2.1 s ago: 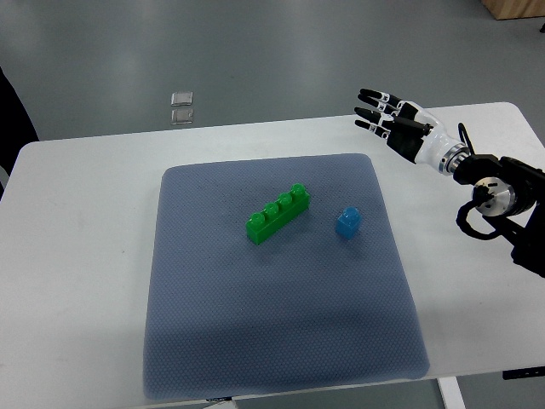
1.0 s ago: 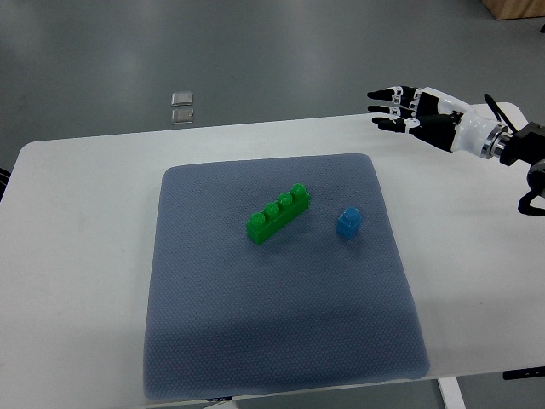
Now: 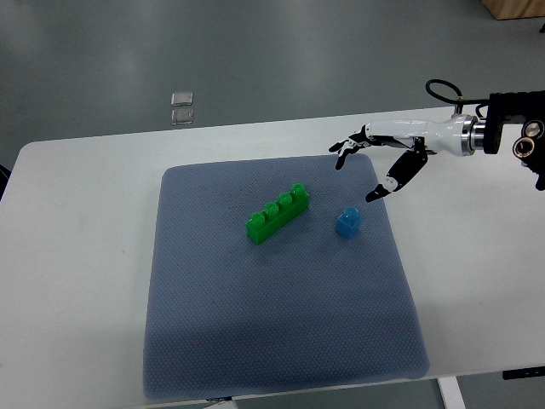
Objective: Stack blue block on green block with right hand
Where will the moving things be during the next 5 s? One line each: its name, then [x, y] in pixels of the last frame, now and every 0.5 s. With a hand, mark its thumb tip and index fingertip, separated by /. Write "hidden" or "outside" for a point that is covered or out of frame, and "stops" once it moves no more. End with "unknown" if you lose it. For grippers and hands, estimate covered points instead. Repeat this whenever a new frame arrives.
blue block: [348, 223] [348, 223] [348, 223] [348, 223] [348, 223] [348, 223] [348, 223] [345, 217] [332, 195] [319, 173] [293, 182]
black and white robot hand: [367, 199]/[337, 168] [372, 228]/[340, 204] [368, 235]/[335, 213] [364, 235]/[332, 213] [362, 234]/[333, 216] [360, 234]/[335, 221] [357, 232]/[334, 222] [351, 223]/[330, 216] [338, 202]/[317, 194] [324, 181]/[303, 172] [297, 189]/[277, 181]

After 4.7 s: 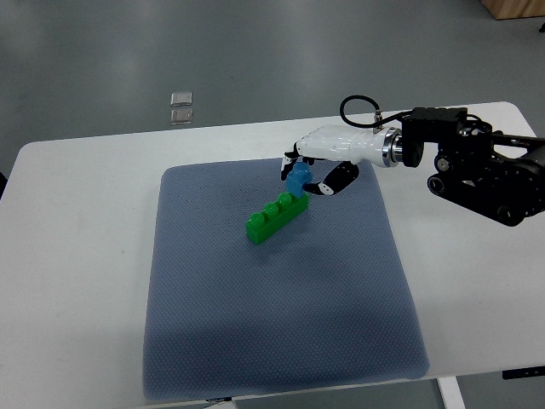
blue block: [298, 180] [289, 184] [289, 186] [288, 189] [287, 192] stops
black and white robot hand: [304, 187]/[283, 179] [293, 191]/[272, 182] [293, 193]/[272, 185] [292, 195]/[272, 188] [292, 199]/[272, 191] [292, 202]/[272, 195] [291, 204]/[271, 197] [292, 208]/[271, 199] [294, 210]/[271, 200] [298, 216]/[269, 201] [299, 206]/[275, 186]

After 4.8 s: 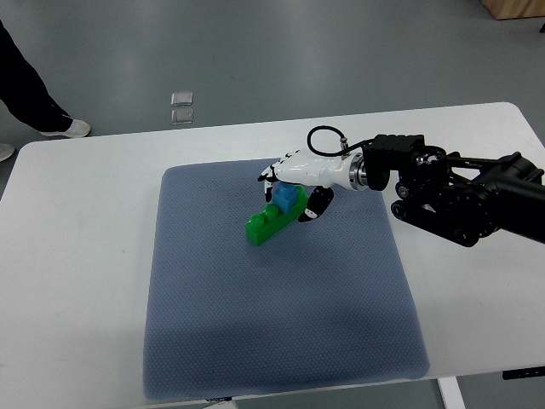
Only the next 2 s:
black and white robot hand: [300, 219]/[268, 201] [299, 186]/[284, 163] [297, 153]/[301, 125] [313, 142]/[318, 124] [333, 137]/[335, 132]

